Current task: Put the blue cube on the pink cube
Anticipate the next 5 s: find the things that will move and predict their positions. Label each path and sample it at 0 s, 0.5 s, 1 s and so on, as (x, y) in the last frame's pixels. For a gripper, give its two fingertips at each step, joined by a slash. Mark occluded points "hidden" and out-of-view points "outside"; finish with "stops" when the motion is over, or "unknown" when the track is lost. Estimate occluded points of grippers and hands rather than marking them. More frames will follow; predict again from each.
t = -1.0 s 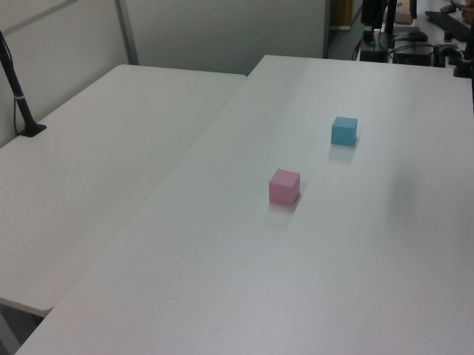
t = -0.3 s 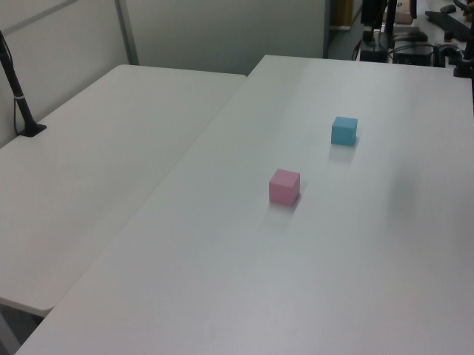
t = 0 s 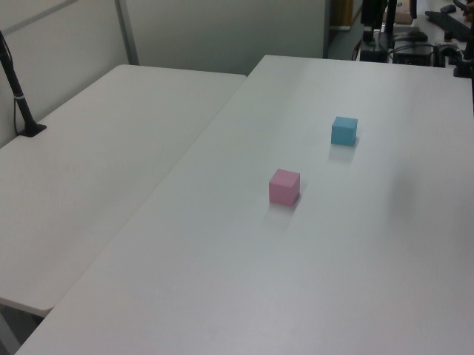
blue cube: (344, 131) (344, 131) (344, 131) (344, 131) (344, 131) (344, 131) (339, 125) (320, 127) (300, 158) (286, 164) (284, 169)
gripper: (377, 29)/(368, 41) (380, 29)/(371, 41) (369, 49)/(365, 64) (360, 92)/(354, 107) (355, 110)/(350, 125) (347, 119)/(343, 133) (343, 120)/(340, 129) (322, 115)/(315, 125) (302, 147)/(294, 159) (290, 151)/(281, 164) (292, 152)/(279, 171)

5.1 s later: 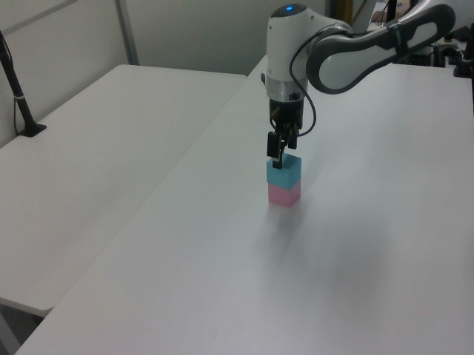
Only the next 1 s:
gripper: (292, 151)/(278, 169) (305, 92)/(288, 107) (355, 42)/(335, 56)

